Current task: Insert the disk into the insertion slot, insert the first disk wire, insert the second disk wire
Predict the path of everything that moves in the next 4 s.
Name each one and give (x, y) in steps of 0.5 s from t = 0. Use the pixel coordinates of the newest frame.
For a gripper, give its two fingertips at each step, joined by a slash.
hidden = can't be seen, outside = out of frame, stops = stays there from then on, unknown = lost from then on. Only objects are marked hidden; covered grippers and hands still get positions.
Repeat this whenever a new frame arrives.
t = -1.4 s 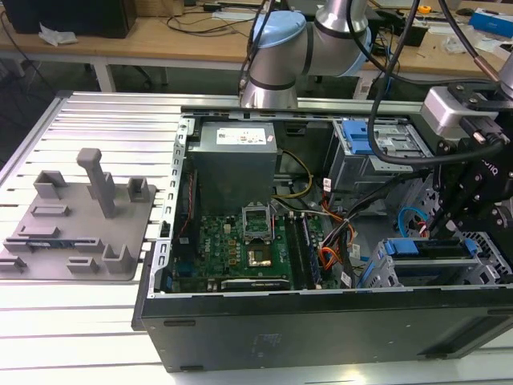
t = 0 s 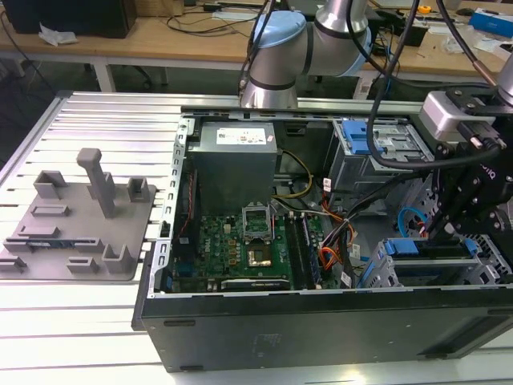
gripper: (434, 230)/(436, 234) (433, 231)/(436, 235) (434, 231)/(436, 235) (434, 231)/(437, 235) (434, 232)/(436, 236) (433, 233)/(436, 237) (432, 234)/(434, 239) (430, 232)/(435, 242) (438, 207)/(454, 232)

